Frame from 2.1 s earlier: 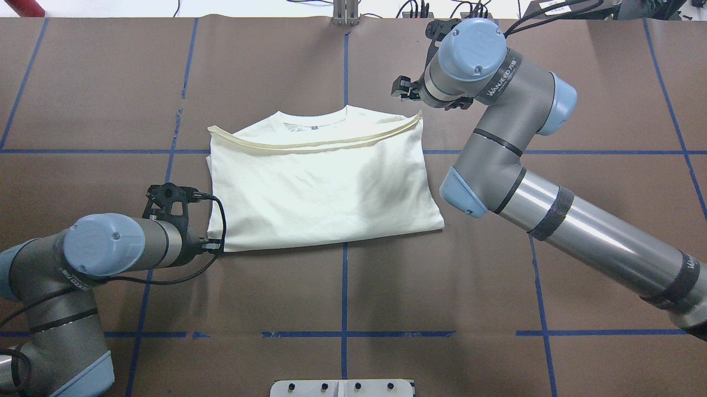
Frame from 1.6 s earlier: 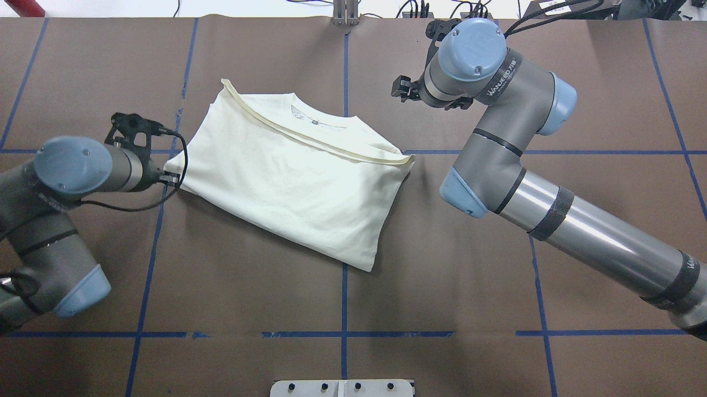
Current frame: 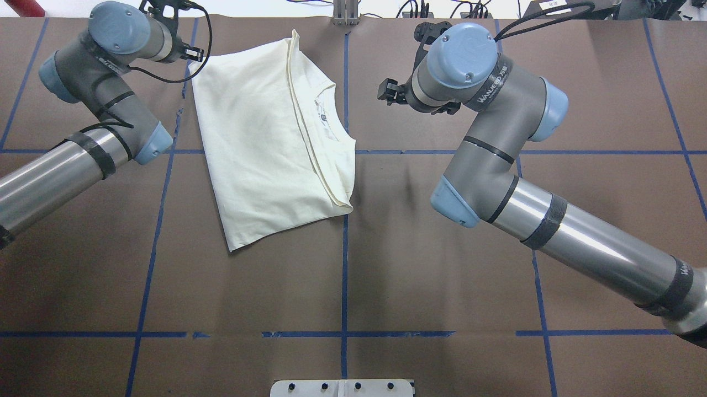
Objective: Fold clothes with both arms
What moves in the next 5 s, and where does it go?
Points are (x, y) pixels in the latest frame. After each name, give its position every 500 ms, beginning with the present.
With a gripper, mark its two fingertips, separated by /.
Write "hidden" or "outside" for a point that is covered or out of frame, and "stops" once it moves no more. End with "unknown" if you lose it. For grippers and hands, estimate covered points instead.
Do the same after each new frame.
cream T-shirt: (272, 143) (272, 143) (272, 143) (272, 143) (272, 143) (272, 144) (273, 145) (288, 156) (319, 180) (344, 202) (346, 205)
robot's left gripper: (177, 51)/(195, 57) (151, 52)/(186, 65) stops
robot's right gripper: (391, 101)/(431, 109) (352, 123)/(390, 134) (337, 141)/(368, 148) (341, 155)/(363, 159) (342, 160)/(358, 163) (349, 161)/(349, 161) (348, 159)/(348, 159) (367, 177)/(367, 177) (391, 217)/(391, 217) (423, 245)/(423, 245) (417, 256)/(426, 256)

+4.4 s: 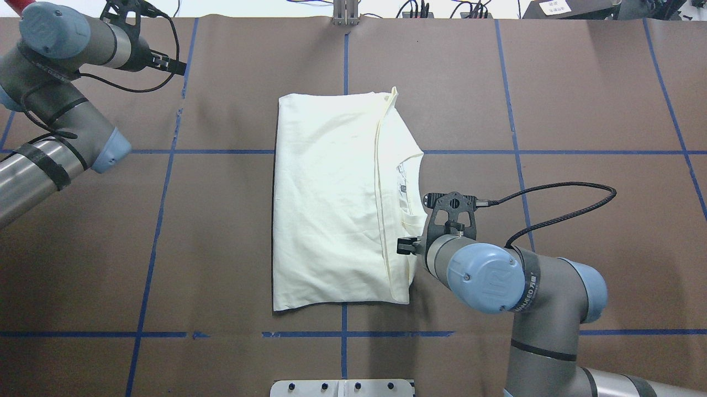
robot's left gripper: (149, 55)/(184, 69) (150, 54)/(185, 68) (158, 66)/(191, 79) (147, 72)/(180, 86) (111, 95)/(145, 111) (106, 100)/(140, 115) stops
robot's right gripper: (419, 241)/(419, 241) (420, 256)/(426, 256) (392, 247)/(426, 244) (370, 230)/(414, 227) (364, 236)/(409, 226) (381, 272)/(415, 251) (396, 301)/(414, 288) (402, 305)/(413, 296) (406, 303)/(406, 303) (392, 320)/(417, 301) (400, 319)/(420, 304)

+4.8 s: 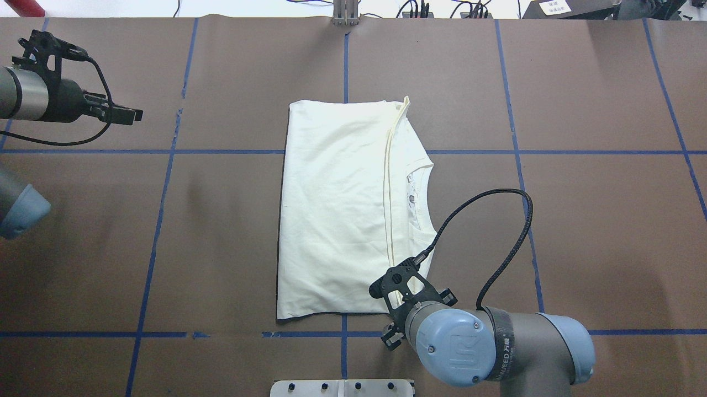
robot's left gripper: (107, 100)/(141, 115) (107, 100)/(141, 115) (107, 100)/(141, 115) (106, 100)/(141, 115) (106, 100)/(141, 115) (108, 99)/(142, 113) (129, 125)/(163, 123) (214, 210)/(240, 190) (270, 294)/(293, 274) (289, 311)/(313, 293) (287, 315)/(312, 298)
robot's right gripper: (397, 320)/(419, 303) (406, 314)/(412, 309) (410, 309)/(410, 309) (436, 306)/(436, 306) (439, 317)/(440, 317) (420, 304)/(447, 306) (413, 261)/(450, 273) (417, 238)/(449, 259) stops

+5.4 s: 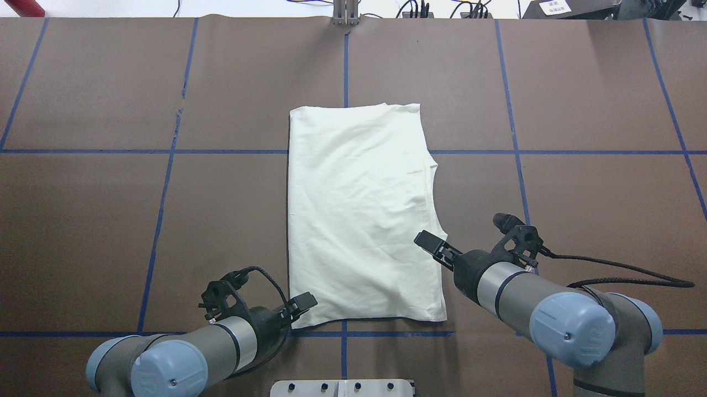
robot's left gripper: (288, 317)/(314, 300) (289, 321)/(315, 305) (301, 317)/(312, 310) (307, 313)/(308, 312) stops
robot's right gripper: (418, 238)/(449, 260) (418, 238)/(449, 261) (418, 238)/(449, 261) (416, 241)/(448, 264) (395, 263)/(422, 288) (400, 282)/(420, 307) (399, 287)/(420, 313) (400, 293)/(423, 319) (397, 294)/(419, 320) (396, 291)/(412, 311) (401, 293)/(409, 303)

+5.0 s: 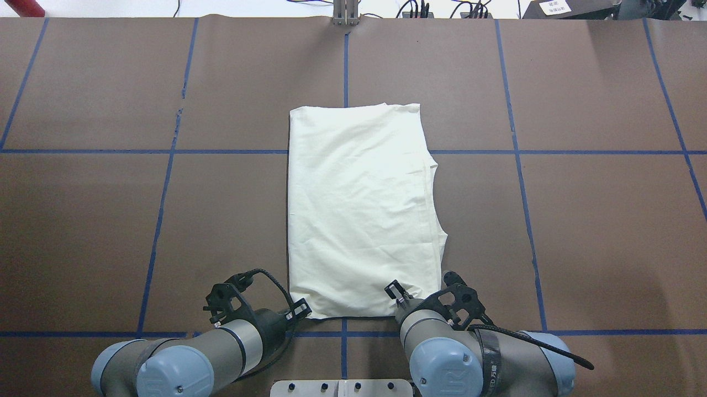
cream T-shirt: (362, 215) (362, 215) (365, 215) (358, 255) (354, 264) (356, 255) (356, 249) stops
robot's left gripper: (307, 308)/(308, 308) (309, 306)/(310, 306) (311, 300)/(312, 300) (289, 309)/(290, 308) (288, 280)/(289, 279) (294, 219)/(296, 219) (304, 187)/(305, 187) (310, 180)/(311, 179) stops
robot's right gripper: (400, 293)/(409, 304) (404, 295)/(405, 296) (404, 293)/(405, 294) (421, 314)/(422, 315) (411, 295)/(412, 296) (394, 244)/(395, 245) (396, 215)/(397, 216) (396, 210)/(397, 211) (400, 206)/(401, 207) (404, 202)/(405, 203) (404, 199)/(408, 203)

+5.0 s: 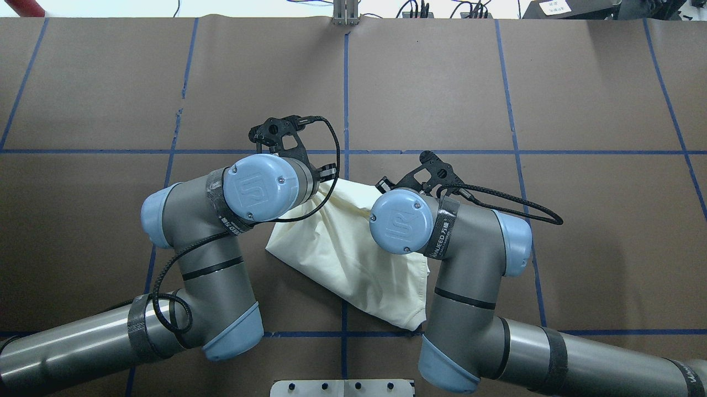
robot's left gripper: (312, 178)/(313, 178) (286, 168)/(319, 164) (266, 165)/(311, 162) (266, 165)/(311, 162) (266, 166)/(310, 162) (266, 166)/(311, 163) (269, 174)/(312, 172) (284, 200)/(319, 200) (293, 217)/(320, 218) (288, 228)/(315, 230) (295, 231)/(304, 231)
robot's right gripper: (404, 200)/(408, 203) (386, 191)/(410, 211) (369, 219)/(410, 234) (375, 235)/(416, 242) (384, 227)/(425, 231) (411, 168)/(451, 174) (426, 118)/(467, 127) (420, 112)/(461, 121) stops

